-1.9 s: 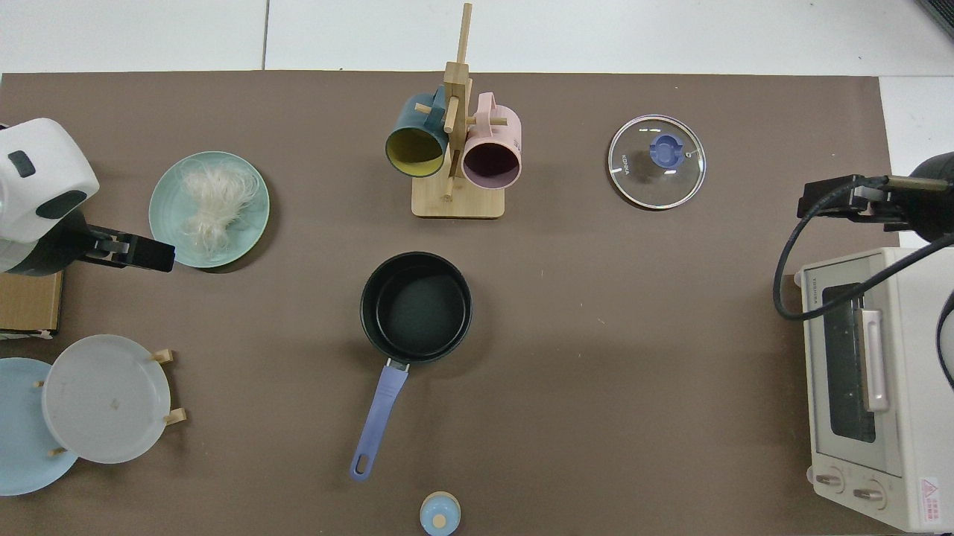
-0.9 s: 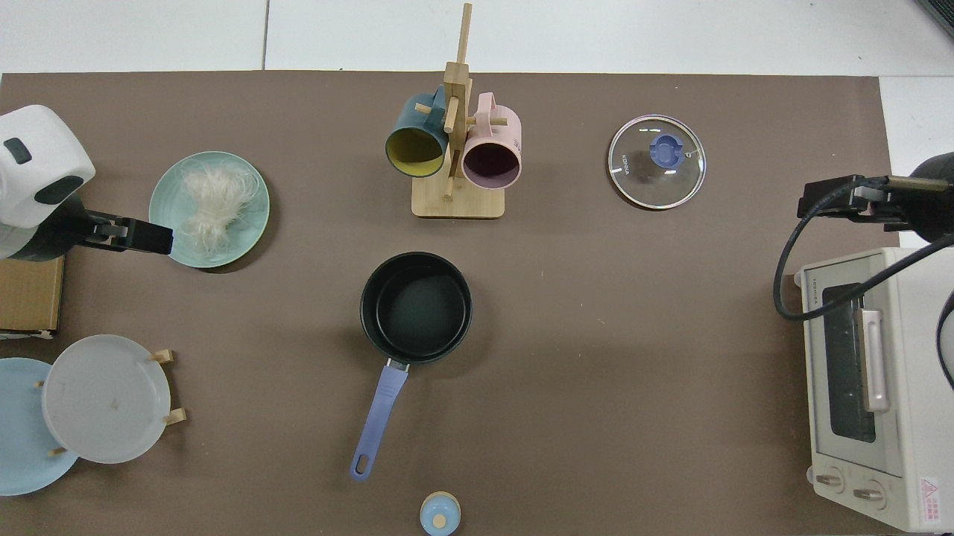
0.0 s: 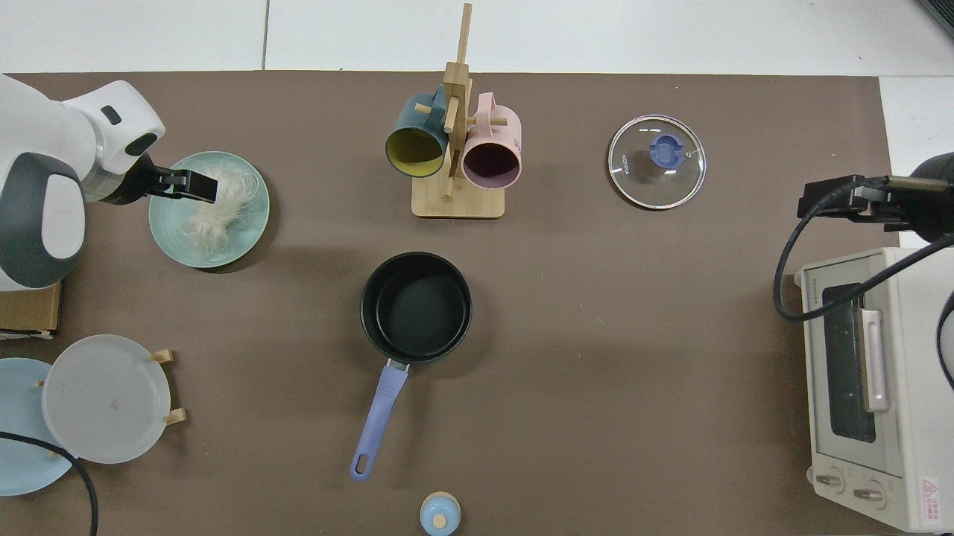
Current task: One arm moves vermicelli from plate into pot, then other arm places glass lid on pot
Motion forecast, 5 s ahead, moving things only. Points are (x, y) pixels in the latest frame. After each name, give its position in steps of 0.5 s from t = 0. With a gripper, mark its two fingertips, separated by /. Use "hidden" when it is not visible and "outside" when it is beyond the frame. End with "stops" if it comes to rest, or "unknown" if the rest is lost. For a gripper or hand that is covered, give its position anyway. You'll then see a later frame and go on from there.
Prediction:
white vermicelli bundle: (215, 204) (215, 204) (215, 204) (215, 204) (213, 205) (190, 202) (208, 223) (320, 272) (395, 302) (412, 312) (412, 314)
robot's left gripper: (210, 196)/(147, 189) (229, 203)/(172, 199) (241, 211)/(188, 209) (246, 212)/(195, 211) (235, 211)/(210, 210) (212, 202)/(186, 201) (208, 225)/(178, 223) (337, 264)/(308, 265) (413, 297)/(387, 300) (432, 314)/(408, 317) (435, 308)/(397, 313)
robot's right gripper: (893, 222)/(811, 208) (893, 222)/(811, 208) (893, 222)/(811, 208) (893, 222)/(811, 208) (893, 222)/(811, 208) (893, 222)/(811, 208) (893, 222)/(811, 208) (896, 225)/(814, 212) (887, 191)/(806, 179) (803, 133)/(737, 129) (746, 127)/(689, 123)

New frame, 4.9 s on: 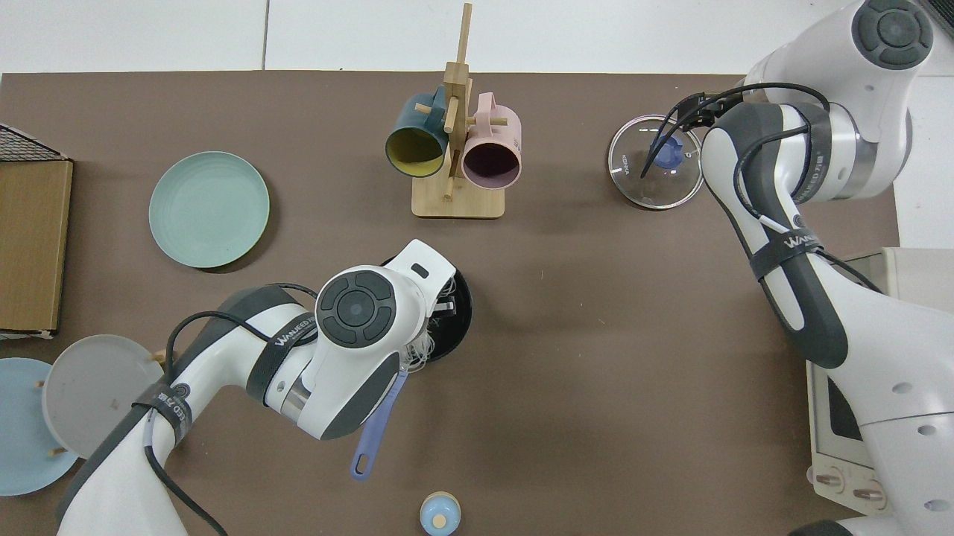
glass lid with blue knob: (656, 162) (656, 162) (656, 162) (654, 162) (646, 156) (666, 206) (620, 274) (493, 302) (419, 302) stops
robot's left gripper: (433, 310)/(400, 314) (397, 267)/(336, 273) (285, 238)/(221, 233) (257, 240)/(188, 234) (166, 227)/(88, 221) (175, 229)/(95, 221) (163, 231)/(85, 220) (157, 235)/(80, 223) (155, 250)/(77, 239) (156, 263)/(78, 252) (158, 268)/(81, 256)
robot's right gripper: (749, 127)/(692, 124) (716, 135)/(663, 131) (696, 148)/(645, 146) (683, 150)/(646, 149) (671, 145)/(640, 143) (689, 174)/(651, 171) (669, 274)/(625, 271) (520, 290)/(480, 285) (438, 291)/(402, 286) (431, 286)/(395, 283) (439, 295)/(405, 292)

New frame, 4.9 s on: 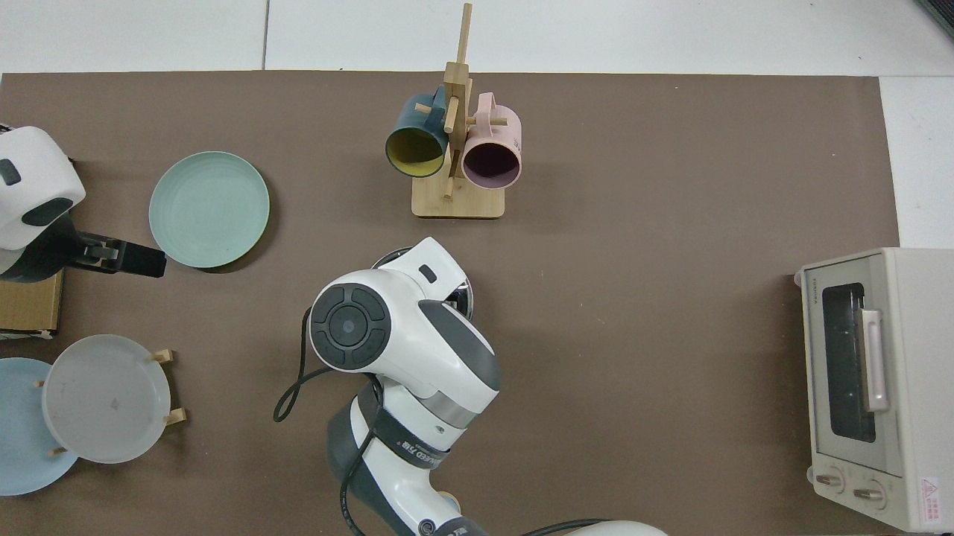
robot's right gripper: (439, 294)/(404, 291) (440, 297)/(405, 295) (440, 297)/(405, 295) (440, 298)/(405, 295) (437, 300)/(406, 297) (447, 302)/(392, 297) (450, 297)/(391, 291) (474, 293)/(432, 290) (467, 292)/(442, 290) (468, 308)/(468, 308) (462, 313)/(461, 313)

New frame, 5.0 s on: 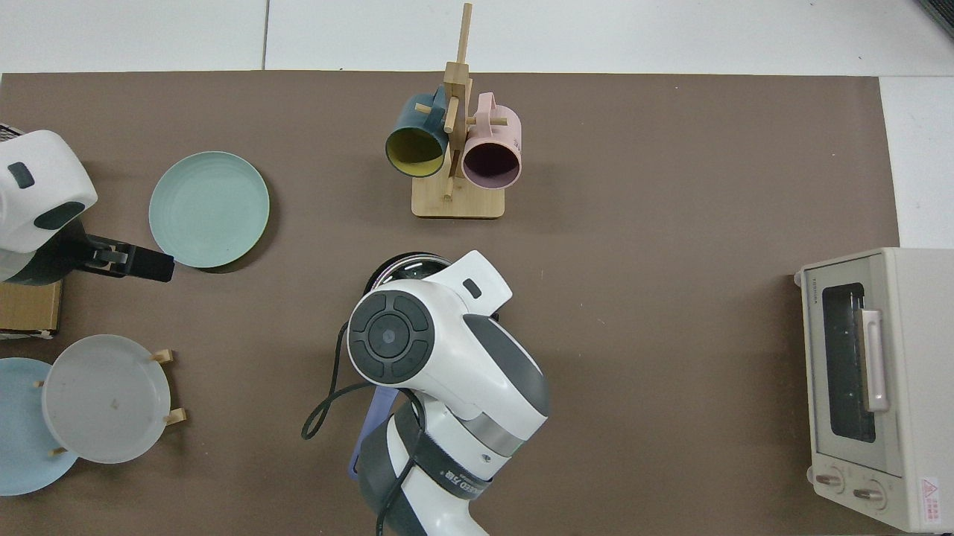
robot's right gripper: (462, 313)/(461, 313) (459, 317)/(458, 317) (458, 317)/(457, 317) (459, 317)/(458, 317) (455, 316)/(455, 316) (454, 316)/(454, 316) (454, 316)/(453, 316) (482, 295)/(482, 295) (640, 239)/(639, 239) (811, 222)/(807, 221) (854, 252)/(807, 247)

